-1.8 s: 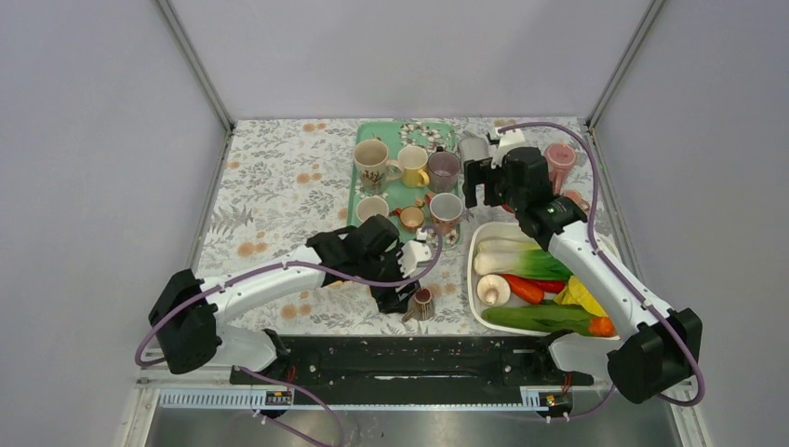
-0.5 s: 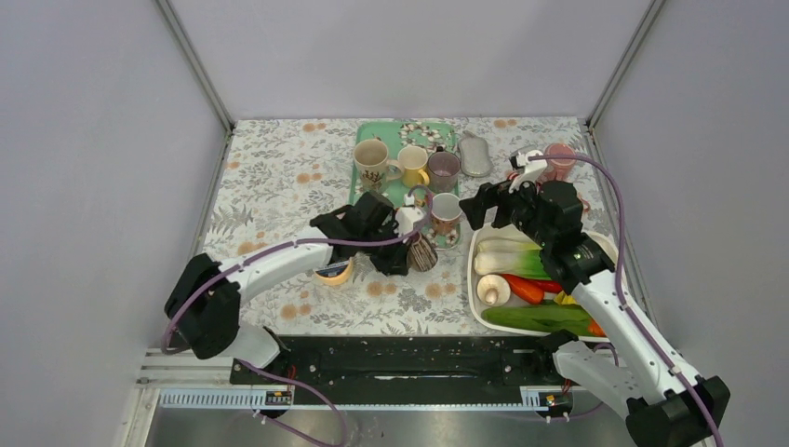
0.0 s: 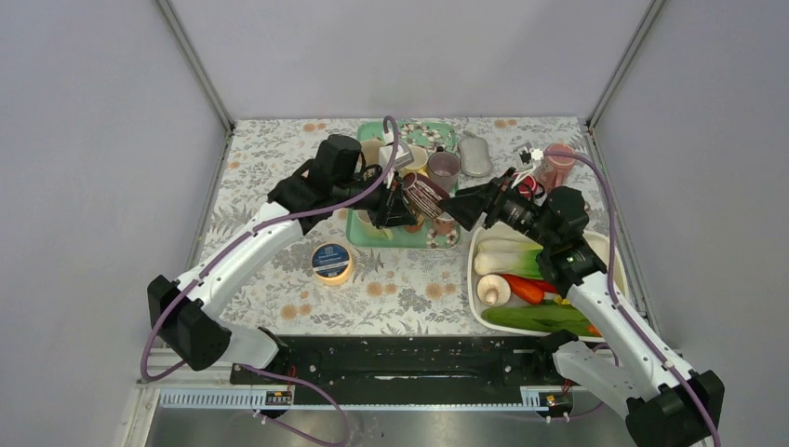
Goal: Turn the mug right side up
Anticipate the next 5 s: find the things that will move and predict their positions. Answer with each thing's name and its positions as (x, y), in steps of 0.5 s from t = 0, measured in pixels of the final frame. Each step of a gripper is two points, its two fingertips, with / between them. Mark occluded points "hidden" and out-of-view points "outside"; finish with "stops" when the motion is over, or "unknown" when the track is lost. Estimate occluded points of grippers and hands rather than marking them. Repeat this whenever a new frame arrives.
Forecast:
small brown striped mug: (425, 195) (424, 182) (441, 176) (509, 160) (520, 175) (521, 175) (523, 175) (524, 175) (515, 173) (489, 167) (457, 165)
green tray: (403, 184) (403, 184) (403, 184) (403, 184) (403, 184) (403, 184) (403, 190) (402, 198) (398, 226) (394, 245) (394, 245)
large cream floral mug: (372, 162) (372, 162) (372, 162) (372, 162) (372, 162) (372, 162) (371, 168) (370, 177) (363, 205) (359, 225) (359, 225)
yellow mug: (413, 164) (413, 164) (413, 164) (413, 164) (413, 164) (413, 164) (412, 170) (412, 179) (407, 206) (403, 226) (403, 226)
mauve mug: (444, 169) (444, 169) (444, 169) (444, 169) (444, 169) (444, 169) (443, 175) (443, 184) (439, 211) (436, 231) (436, 231)
pale green mug: (372, 216) (372, 216) (372, 216) hidden (372, 216) (372, 216) hidden hidden (362, 266) (357, 286) (357, 286)
tiny orange cup: (411, 219) (411, 219) (411, 219) hidden hidden hidden hidden hidden hidden hidden (399, 288)
patterned mug with white interior: (445, 212) (445, 212) (445, 212) (445, 212) (445, 212) (445, 212) (445, 219) (445, 228) (443, 261) (441, 283) (441, 283)
tape roll with blue label: (332, 263) (332, 263) (332, 263) (332, 263) (332, 263) (332, 263) (330, 266) (328, 269) (314, 279) stops
robot's left gripper: (417, 220)/(418, 221) (419, 209)/(420, 211) (402, 199)/(416, 227) (415, 241)/(417, 264) (409, 240)/(410, 258) (409, 244)/(410, 255) (409, 251)/(410, 253) (408, 266)/(409, 269) (401, 306)/(401, 309) (397, 312)/(395, 330) (374, 232)/(379, 256)
robot's right gripper: (440, 200)/(457, 191) (429, 193)/(429, 193) (439, 187)/(439, 187) (511, 176)/(512, 176) (518, 189)/(519, 189) (518, 190)/(519, 190) (521, 190)/(522, 189) (522, 190)/(523, 189) (517, 192)/(518, 192) (489, 176)/(490, 176) (452, 167)/(452, 166)

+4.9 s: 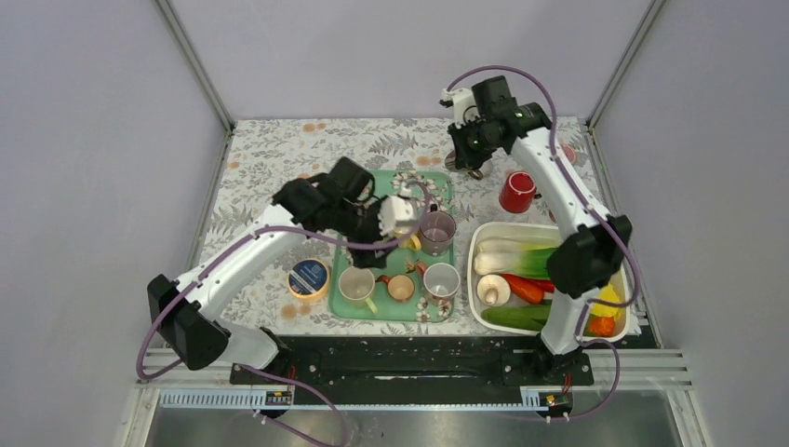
small brown striped mug: (460, 162) (435, 185) (428, 191) stops
red mug: (519, 191) (519, 191) (519, 191) (519, 191) (519, 191) (519, 191) (512, 193) (502, 196) (501, 196) (499, 193) (495, 189)
robot's left gripper: (383, 242)/(386, 267) (326, 200)/(341, 221) (325, 204)/(340, 224) (326, 205)/(341, 225) (327, 206)/(342, 227) (327, 208)/(342, 228) (326, 208)/(342, 228) (326, 207)/(341, 228) (324, 209)/(340, 230) stops
robot's right gripper: (458, 166)/(458, 165) (434, 193)/(434, 192) (425, 205)/(431, 193) (436, 162)/(462, 135) (527, 182)/(558, 171) (519, 186)/(538, 176) (493, 194)/(509, 185) (497, 186)/(522, 169) (525, 204)/(539, 181) (518, 206)/(524, 187) (515, 191)/(516, 188)

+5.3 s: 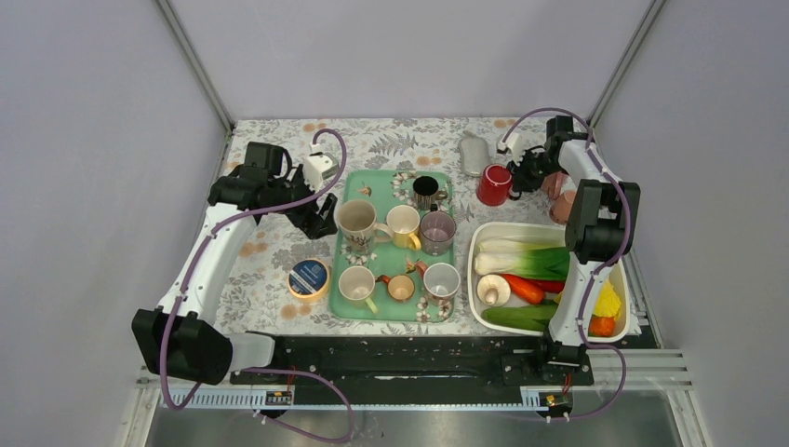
red mug: (494, 185) (494, 168) (494, 151) (482, 147) (465, 137) (458, 132) (437, 139) (383, 166) (360, 182) stops
robot's left gripper: (319, 210)/(337, 230) (323, 205)/(341, 222) (362, 180)/(380, 196) (436, 165)/(452, 172) (451, 157)/(462, 155) (459, 146)/(461, 146) (441, 133)/(443, 134) (365, 163)/(366, 166) (361, 193)/(362, 196) stops
robot's right gripper: (514, 190)/(515, 187) (512, 181)/(515, 179) (507, 167)/(510, 166) (491, 166)/(494, 166) (471, 161)/(473, 160) (462, 157)/(464, 157) (444, 165)/(459, 161) (458, 177)/(483, 170) (486, 173)/(519, 168) (542, 174)/(577, 173) (544, 182)/(577, 178)

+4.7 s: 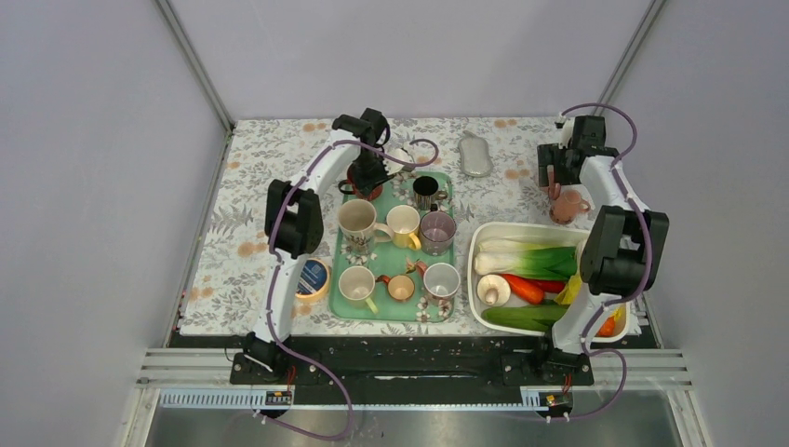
tall pink patterned mug: (557, 167) (557, 167) (549, 166) (539, 161) (527, 158) (513, 151) (501, 145) (502, 141) (505, 140) (503, 151) (499, 166)
robot's left gripper: (365, 193)/(366, 196) (362, 182)/(366, 195) (360, 163)/(369, 183) (360, 145)/(373, 167) (365, 143)/(381, 165) (407, 149)/(422, 184) (475, 154)/(478, 188) (483, 132)/(492, 162) (490, 139)/(490, 141) (489, 148)/(490, 152) (483, 165)/(484, 170)
robot's right gripper: (544, 183)/(577, 180) (542, 184)/(572, 180) (549, 185)/(557, 184) (545, 180)/(550, 180) (532, 151)/(537, 152) (520, 144)/(523, 147) (512, 138)/(515, 141) (508, 141)/(511, 143) (514, 133)/(517, 138) (513, 143)/(517, 149) (504, 160)/(509, 167)

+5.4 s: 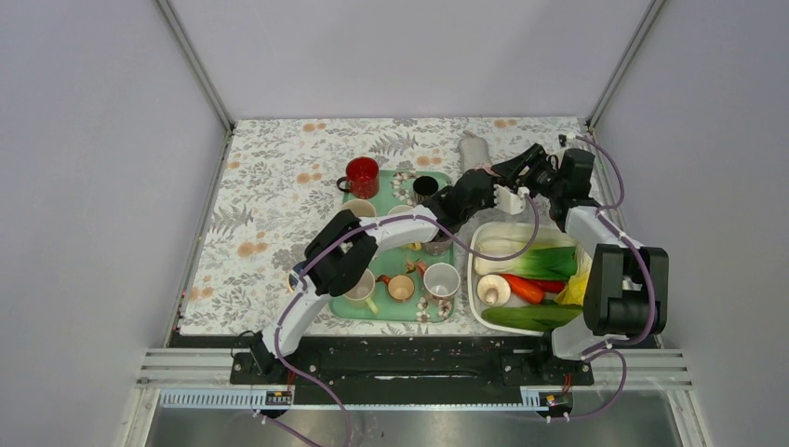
tall pink patterned mug: (496, 179) (496, 189) (496, 200) (482, 181) (443, 146) (387, 157) (390, 171) (392, 184) stops
robot's left gripper: (482, 169)/(482, 172) (487, 182)/(487, 185) (487, 184)/(487, 187) (471, 168)/(471, 171) (435, 124)/(437, 126) (379, 146)/(381, 148) (387, 159)/(389, 161) (386, 170)/(388, 173) (380, 148)/(395, 165) (376, 142)/(392, 165) (373, 158)/(388, 181)
robot's right gripper: (492, 167)/(502, 179) (502, 173)/(518, 185) (513, 177)/(532, 188) (542, 176)/(564, 189) (543, 175)/(565, 186) (537, 180)/(558, 191) (536, 181)/(558, 191) (550, 178)/(580, 190) (555, 192)/(588, 191) (565, 200)/(581, 173) (561, 214)/(571, 190)

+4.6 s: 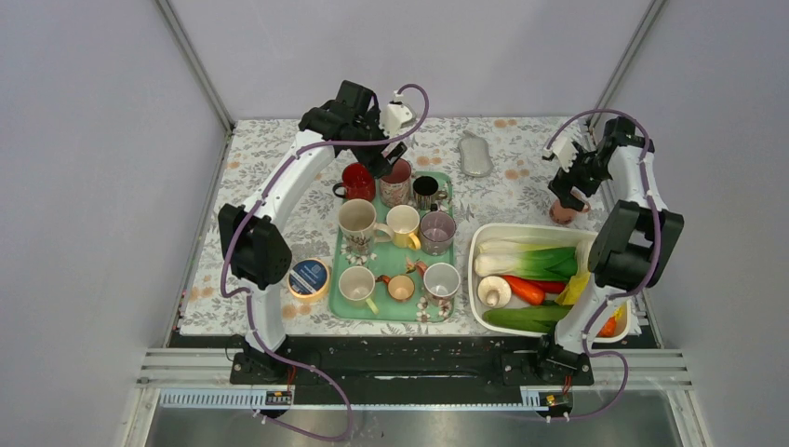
small salmon mug: (568, 206) (566, 206) (555, 184) (545, 161) (529, 141) (486, 136) (442, 131) (420, 144) (370, 175) hidden hidden
robot's left gripper: (374, 150)/(390, 173) (373, 159)/(388, 181) (373, 159)/(388, 182) (374, 161)/(389, 183) (388, 145)/(407, 167) (416, 132)/(431, 143) (422, 129)/(430, 136) (430, 142)/(431, 143) (361, 195)/(363, 197) (356, 166)/(357, 168) (383, 187)/(384, 189)
robot's right gripper: (563, 206)/(577, 180) (561, 217)/(572, 194) (563, 213)/(569, 200) (548, 195)/(558, 179) (526, 145)/(543, 127) (449, 143)/(461, 120) (433, 146)/(443, 121) (423, 153)/(429, 127) (433, 182)/(449, 147) (443, 200)/(463, 169) (450, 200)/(473, 170)

